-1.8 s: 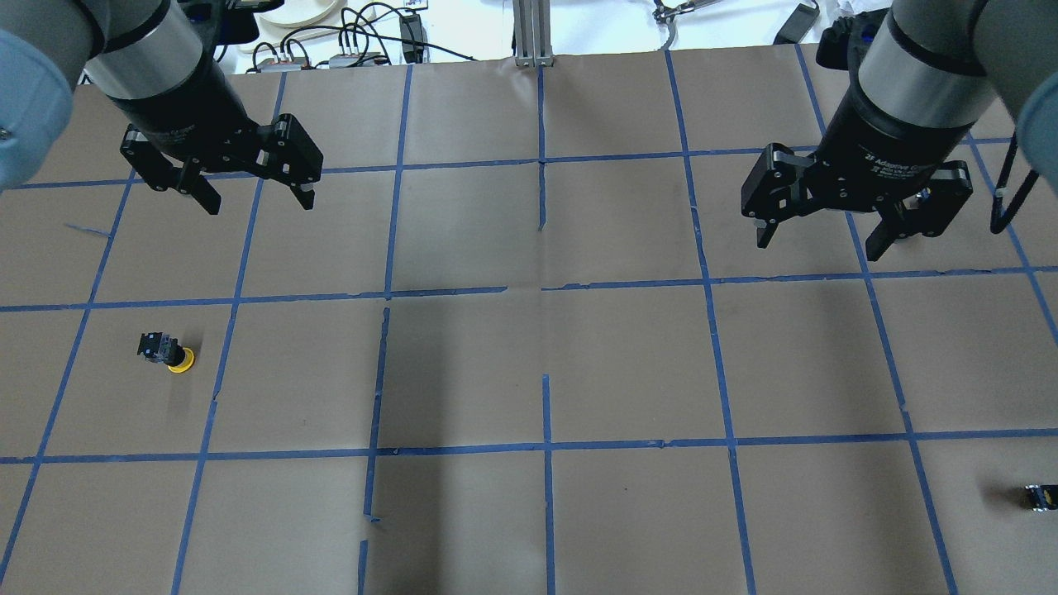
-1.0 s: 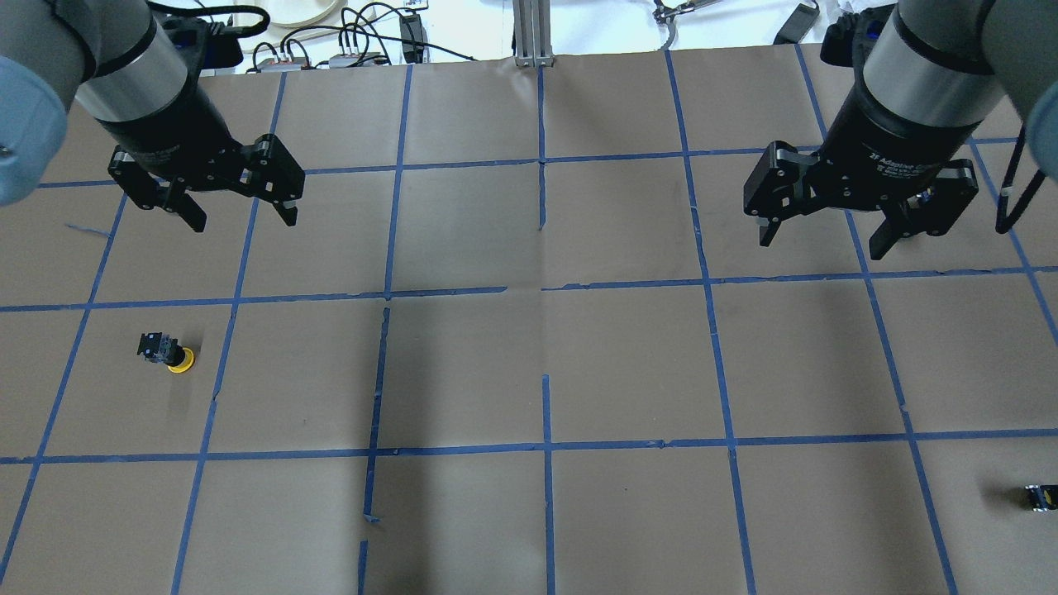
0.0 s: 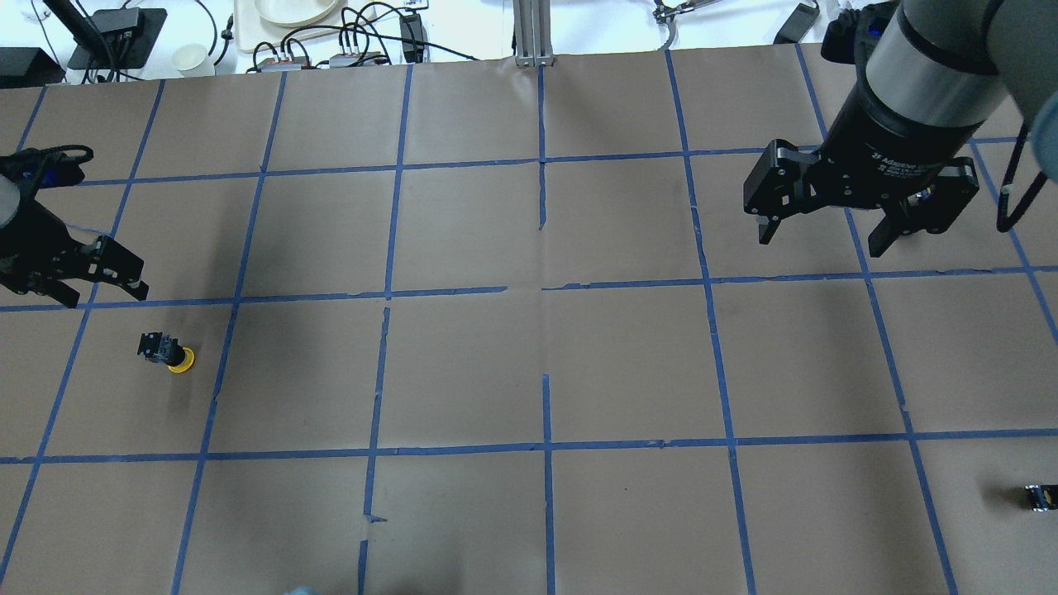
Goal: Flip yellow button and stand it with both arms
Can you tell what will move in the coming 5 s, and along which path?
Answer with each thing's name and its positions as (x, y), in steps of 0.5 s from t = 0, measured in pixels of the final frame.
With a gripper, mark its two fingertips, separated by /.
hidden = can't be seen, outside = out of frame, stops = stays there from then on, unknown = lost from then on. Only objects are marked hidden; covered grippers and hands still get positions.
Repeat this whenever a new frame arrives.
yellow push button: (167, 352) (167, 352) (167, 352) (167, 352) (167, 352) (168, 352) (209, 347) (331, 310) (445, 251) (483, 192) (506, 149)
robot's left gripper: (79, 302)/(144, 295) (116, 339)/(175, 329) (133, 343)/(187, 334) (143, 349)/(181, 343) (146, 354)/(182, 348) (152, 352)/(172, 348) (186, 349)/(206, 340) (315, 317)/(330, 297) (432, 260)/(439, 232) (479, 189)/(479, 158) (497, 171)/(495, 139)
robot's right gripper: (766, 236)/(867, 249) (767, 236)/(867, 249) (768, 237)/(868, 250) (768, 236)/(868, 249) (767, 236)/(868, 249) (768, 238)/(868, 252) (762, 228)/(860, 256) (720, 201)/(794, 262) (679, 167)/(722, 242) (641, 138)/(665, 215) (619, 116)/(634, 194)

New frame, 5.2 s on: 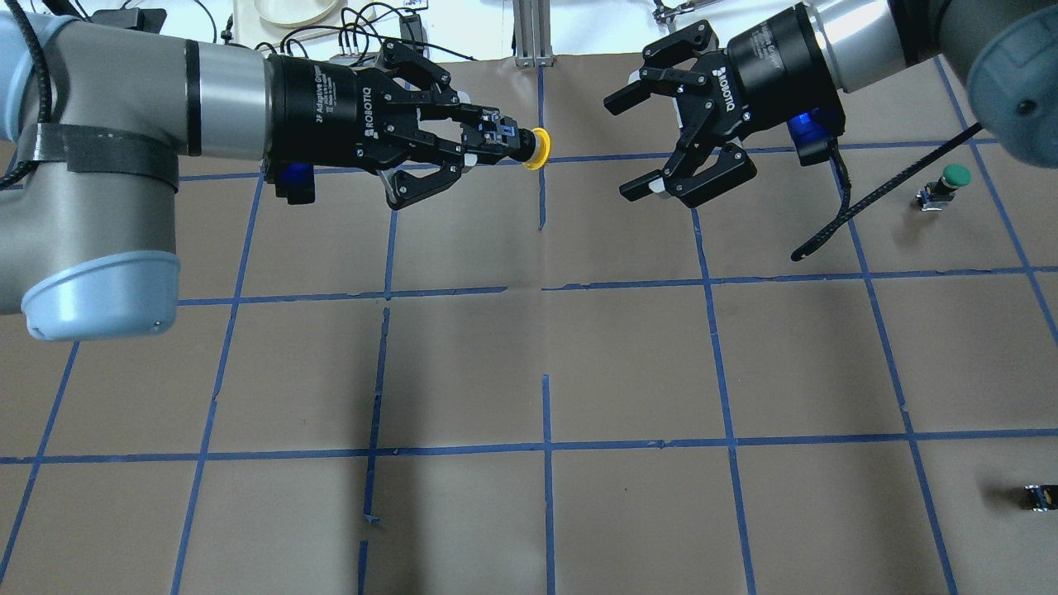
yellow push button: (509, 140) (521, 129) (516, 127) (497, 135) (492, 141) (495, 145) (499, 144) (496, 126) (490, 110) (485, 101) (483, 96)
robot's left gripper: (502, 156)/(498, 123) (514, 139)/(509, 106) (516, 140)/(510, 111) (482, 147)/(476, 122) (485, 154)/(480, 129) (487, 163)/(482, 140) (490, 155)/(485, 132) (485, 138)/(482, 114) (478, 123)/(475, 98) (472, 113)/(470, 87) (471, 111)/(469, 85)
robot's right gripper: (609, 112)/(623, 191) (594, 102)/(607, 183) (568, 106)/(581, 185) (562, 109)/(576, 187) (560, 109)/(573, 184) (544, 117)/(558, 191) (528, 124)/(543, 196) (529, 112)/(543, 184) (538, 92)/(550, 166) (541, 79)/(552, 156) (545, 65)/(553, 145)

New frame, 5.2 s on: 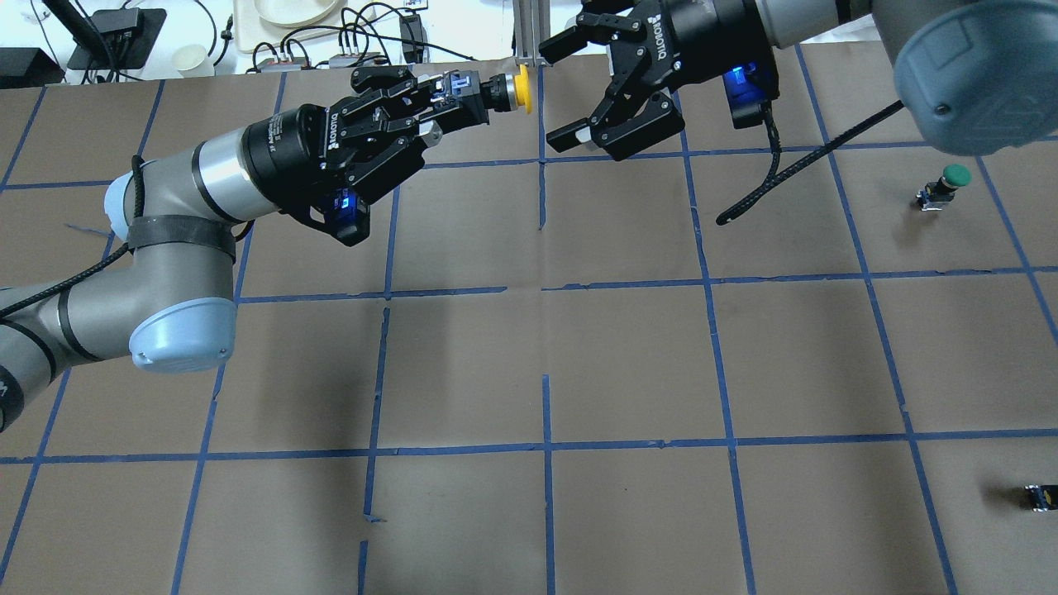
yellow push button: (483, 94) (481, 91) (481, 89) (480, 86) (479, 79) (486, 73) (525, 88) (611, 130) (731, 200) (824, 235) (912, 263)
robot's left gripper: (470, 109)/(467, 83) (468, 106)/(465, 79) (468, 105)/(465, 78) (468, 104)/(465, 77) (468, 104)/(465, 76) (466, 118)/(462, 70) (466, 126)/(459, 54) (536, 116)/(525, 38) (604, 129)/(598, 50) (592, 169)/(603, 94) (500, 206)/(540, 142)
robot's right gripper: (543, 59)/(550, 140) (527, 45)/(533, 130) (518, 45)/(523, 129) (512, 50)/(516, 122) (505, 57)/(507, 96) (505, 53)/(506, 91) (547, 35)/(548, 73) (626, 98)/(637, 135) (726, 174)/(751, 199) (850, 220)/(877, 241) (912, 242)/(936, 263)

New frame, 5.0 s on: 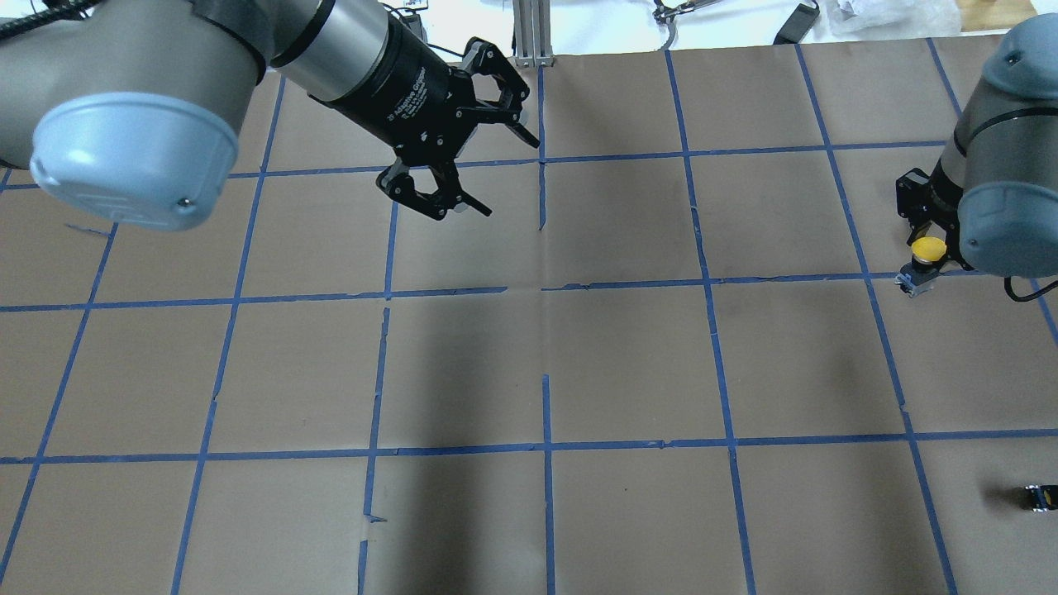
yellow push button: (921, 266) (944, 275) (966, 284) (975, 298) (984, 309) stops
robot's left gripper: (489, 208)/(531, 146) (372, 221)/(438, 187) (275, 196)/(363, 191) (261, 195)/(348, 193) stops
robot's right gripper: (917, 242)/(941, 263) (958, 253)/(979, 275) (971, 263)/(990, 285) (981, 271)/(1000, 294) (984, 284)/(1004, 306) (995, 291)/(1017, 317) (991, 287)/(1023, 324) (1003, 268)/(1051, 311) (1016, 222)/outside (915, 201)/(1001, 228) (786, 205)/(875, 224)

